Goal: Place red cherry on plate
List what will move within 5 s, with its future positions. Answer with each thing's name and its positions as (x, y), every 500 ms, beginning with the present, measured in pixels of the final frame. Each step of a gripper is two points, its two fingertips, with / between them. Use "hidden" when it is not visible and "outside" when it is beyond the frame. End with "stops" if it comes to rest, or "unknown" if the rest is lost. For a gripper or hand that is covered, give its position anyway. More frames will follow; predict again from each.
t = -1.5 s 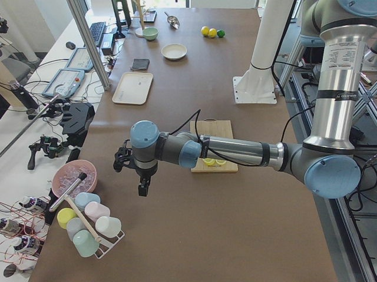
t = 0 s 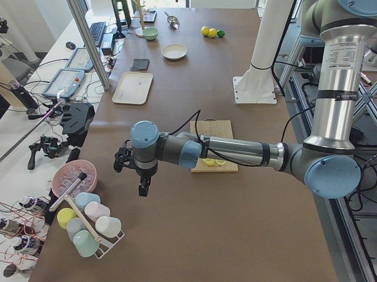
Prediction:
left gripper: (143, 196)/(144, 189) (142, 195)/(143, 189) (142, 195)/(143, 189) (141, 194)/(143, 188) (140, 193)/(142, 187) (140, 193)/(141, 186) (140, 193)/(141, 186) (139, 187)/(140, 181) (138, 181)/(139, 175) (136, 180)/(138, 174) (134, 185)/(136, 179)
right gripper: outside outside outside outside outside outside outside outside outside (171, 24)/(171, 22) (173, 35)/(173, 33)

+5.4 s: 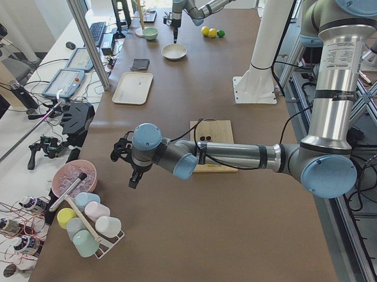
cream round plate: (174, 51) (174, 51) (174, 52) (173, 49) (172, 44) (173, 52) (177, 70) (181, 85) stops
left gripper: (132, 188)/(134, 182) (131, 188)/(133, 181) (130, 188)/(132, 181) (130, 187)/(132, 181) (131, 187)/(133, 181) (131, 188)/(134, 181) (131, 188)/(134, 181) (131, 188)/(134, 181) (131, 187)/(133, 181) (135, 183)/(137, 177) (152, 165)/(154, 160)
right gripper: (175, 43)/(175, 41) (175, 45)/(175, 43) (175, 46)/(175, 45) (174, 44)/(174, 43) (172, 38)/(172, 37) (174, 46)/(174, 45) (178, 63)/(178, 61) (181, 77)/(181, 76) (181, 78)/(181, 76) (180, 76)/(180, 73) (176, 63)/(176, 60)

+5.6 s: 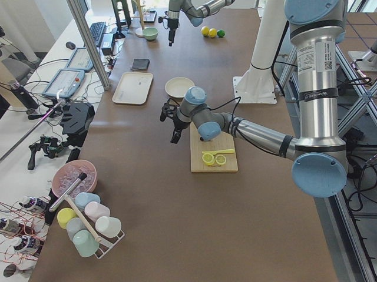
dark red cherry pair: (206, 139) (206, 139) (206, 139) (206, 139) (205, 137) (203, 135) (195, 116) (187, 97) (182, 84) (183, 86) (184, 87)
left gripper: (174, 143)/(176, 138) (184, 143)/(186, 138) (193, 142)/(196, 138) (203, 142)/(207, 138) (202, 139)/(206, 136) (200, 134)/(204, 133) (192, 115)/(196, 114) (184, 96)/(187, 94) (179, 84)/(182, 82) (180, 86)/(184, 84) (181, 88)/(186, 86)

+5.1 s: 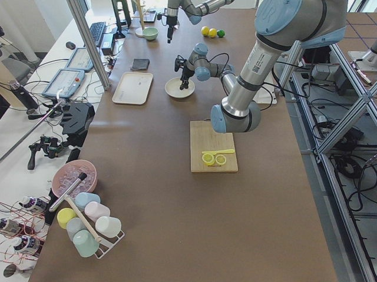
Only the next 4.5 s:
left gripper: (181, 89)/(186, 86) (161, 101)/(164, 97) (140, 113)/(142, 109) (120, 125)/(119, 120) (125, 160)/(124, 154) (130, 180)/(130, 174) (135, 190)/(135, 184) (139, 201)/(140, 194) stops
right gripper: (169, 43)/(169, 41) (171, 34)/(171, 31) (173, 25)/(173, 22) (174, 15)/(174, 13) (178, 10)/(178, 8) (179, 8)/(179, 6) stops

